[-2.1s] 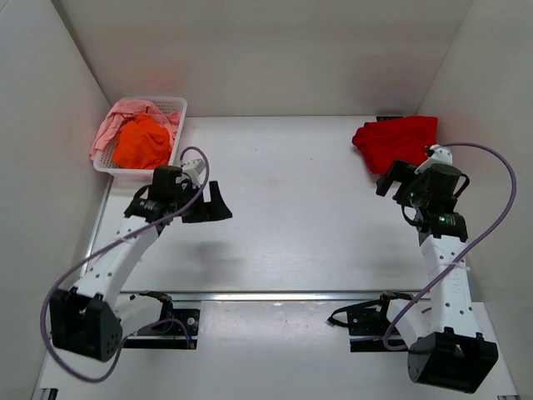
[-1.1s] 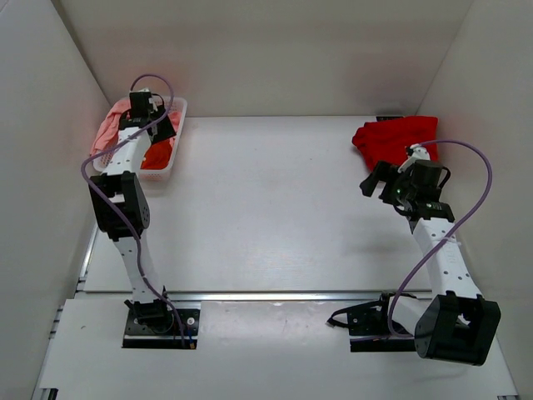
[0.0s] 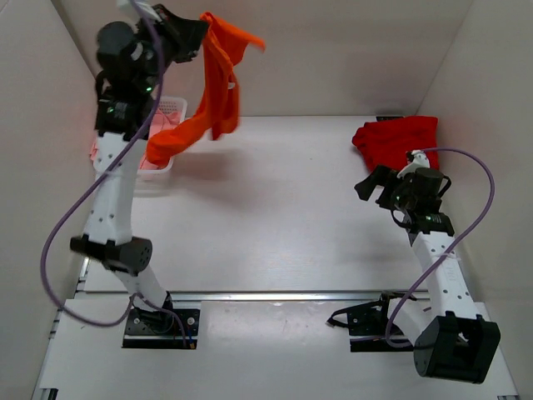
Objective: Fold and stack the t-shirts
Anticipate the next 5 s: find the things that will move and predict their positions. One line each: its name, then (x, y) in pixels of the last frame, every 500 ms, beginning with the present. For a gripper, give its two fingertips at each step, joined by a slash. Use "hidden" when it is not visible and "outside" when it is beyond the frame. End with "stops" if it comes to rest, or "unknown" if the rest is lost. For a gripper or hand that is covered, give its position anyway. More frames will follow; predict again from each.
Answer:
orange t-shirt: (207, 94) (283, 194) (279, 207) (279, 208) (276, 195) (272, 166) (281, 174) (316, 108) (277, 162) (273, 201) (273, 201)
robot's left gripper: (205, 22)/(205, 22) (221, 156)/(221, 156) (212, 201)/(212, 201) (212, 203)/(212, 203) (196, 152)/(196, 152) (163, 98)/(163, 98) (228, 90)/(228, 90) (205, 53)/(205, 53) (194, 143)/(201, 134) (206, 167)/(217, 162) (221, 236)/(232, 232)
robot's right gripper: (357, 185)/(383, 193) (346, 195)/(370, 202) (314, 230)/(331, 232) (298, 230)/(316, 233) (318, 179)/(320, 179) (380, 142)/(383, 141) (358, 135)/(360, 135) (368, 107)/(371, 107) (263, 252)/(265, 251) (264, 232)/(273, 228) (330, 200)/(335, 200)

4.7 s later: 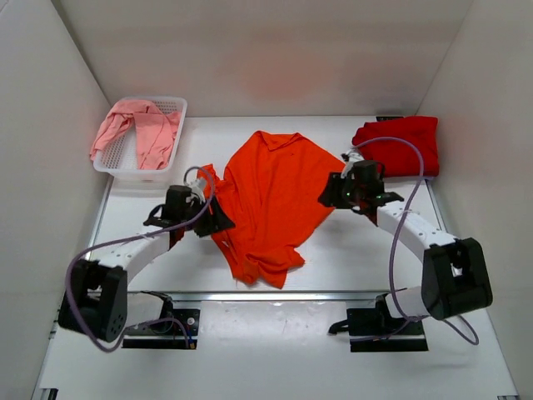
orange t-shirt: (273, 201) (274, 200) (276, 192) (277, 182) (277, 182) (277, 182) (277, 182) (283, 169) (263, 165) (262, 189) (268, 124)
robot's left gripper: (223, 228)/(234, 224) (222, 223)/(233, 220) (220, 172)/(231, 169) (217, 161)/(232, 158) (204, 229)/(221, 225) (209, 242)/(225, 238) (228, 237)/(228, 237) (213, 203)/(213, 203) (141, 89)/(141, 89) (187, 92)/(187, 92) (173, 64)/(173, 64)
robot's right gripper: (318, 200)/(328, 200) (332, 197)/(334, 197) (338, 210)/(340, 210) (336, 210)/(349, 212) (370, 205)/(388, 210) (373, 212)/(392, 220) (365, 205)/(383, 212) (372, 193)/(374, 194) (419, 126)/(422, 127) (373, 120)/(375, 121) (385, 72)/(387, 72)

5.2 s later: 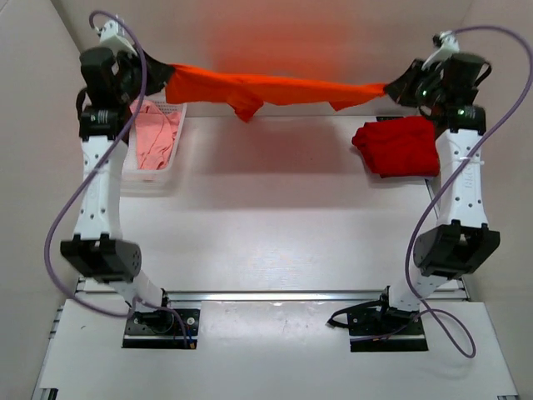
orange t-shirt: (270, 91) (271, 174) (274, 217) (272, 210) (271, 203) (274, 150) (277, 162) (275, 194) (275, 141) (272, 149) (270, 214)
robot's left gripper: (173, 68)/(173, 68) (206, 208)/(206, 208) (210, 240)/(210, 240) (198, 228)/(198, 228) (190, 207)/(190, 207) (175, 70)/(175, 70) (197, 174)/(197, 174) (204, 220)/(204, 220) (181, 53)/(181, 53) (192, 144)/(192, 144) (202, 209)/(202, 209)
robot's right gripper: (385, 89)/(387, 89) (355, 212)/(357, 213) (360, 246)/(362, 247) (363, 244)/(365, 245) (363, 226)/(365, 227) (386, 80)/(388, 81) (365, 182)/(366, 183) (353, 219)/(355, 219) (373, 68)/(375, 69) (359, 151)/(360, 152) (358, 213)/(359, 214)

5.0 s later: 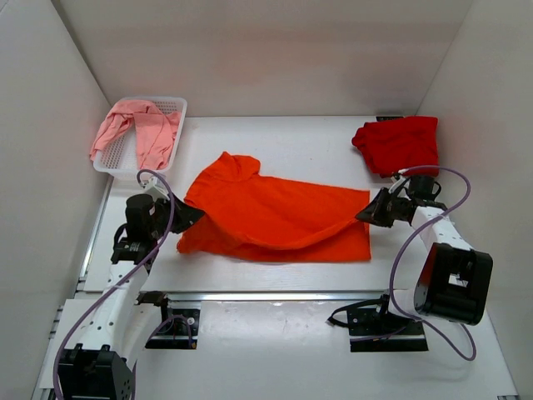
orange t-shirt: (270, 215) (269, 218) (272, 107) (272, 146) (267, 182) (261, 184) (268, 171) (275, 108) (272, 140) (271, 206) (270, 208)
robot's left gripper: (203, 212)/(203, 212) (201, 213)/(201, 213) (170, 54)/(170, 54) (192, 149)/(192, 149) (183, 133)/(183, 133) (163, 103)/(163, 103) (188, 95)/(188, 95) (160, 36)/(160, 36) (204, 171)/(204, 171) (210, 229)/(210, 229) (203, 230)/(203, 230)
robot's right gripper: (357, 216)/(358, 217) (355, 217)/(357, 218) (384, 66)/(386, 67) (368, 160)/(369, 161) (376, 152)/(378, 152) (401, 126)/(403, 126) (375, 110)/(377, 110) (400, 57)/(402, 57) (376, 159)/(378, 159) (361, 237)/(363, 238) (362, 244)/(364, 245)

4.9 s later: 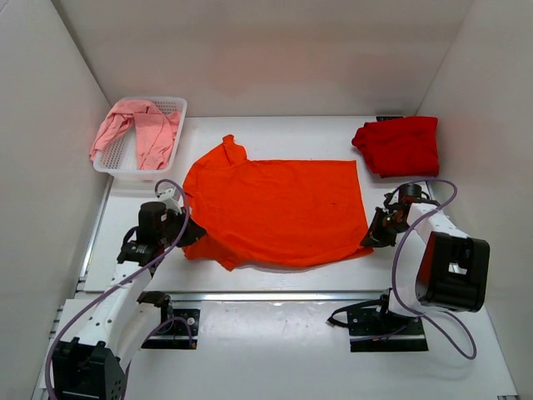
robot's left gripper: (205, 231)/(205, 231) (193, 227)/(193, 227) (190, 226)/(190, 226) (185, 205)/(197, 199) (182, 214)/(194, 210) (189, 234)/(200, 230) (199, 240)/(199, 240) (194, 212)/(194, 212) (196, 206)/(196, 206) (201, 193)/(202, 193) (196, 199)/(205, 195)
robot's right gripper: (362, 244)/(364, 246) (363, 234)/(365, 235) (363, 228)/(364, 229) (360, 213)/(365, 218) (350, 209)/(355, 211) (317, 225)/(319, 225) (327, 221)/(328, 221) (339, 220)/(341, 221) (340, 222)/(342, 223) (343, 232)/(345, 232) (345, 230)/(347, 231)

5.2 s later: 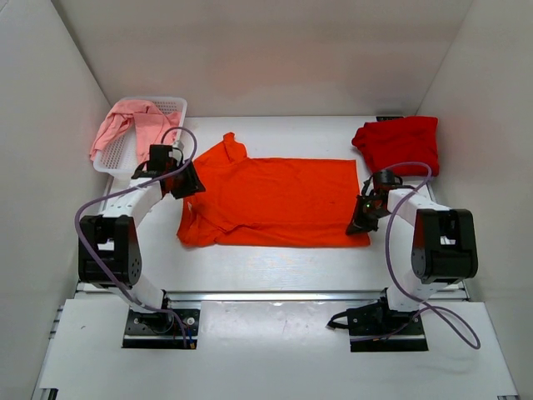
orange t-shirt: (270, 199) (272, 200) (273, 204) (273, 210) stops
robot's left gripper: (195, 193)/(204, 189) (208, 216)/(216, 215) (205, 234)/(211, 234) (202, 244)/(205, 244) (197, 181)/(213, 182) (207, 148)/(222, 149) (211, 152)/(228, 154) (218, 157)/(218, 157) (220, 167)/(220, 167) (220, 165)/(220, 165) (219, 173)/(219, 173)
robot's right gripper: (348, 232)/(350, 233) (355, 236)/(357, 237) (357, 242)/(358, 243) (359, 251)/(361, 251) (362, 219)/(371, 221) (345, 206)/(356, 209) (350, 203)/(360, 206) (353, 197)/(364, 201) (358, 175)/(373, 181) (354, 174)/(363, 177) (356, 170)/(357, 171)

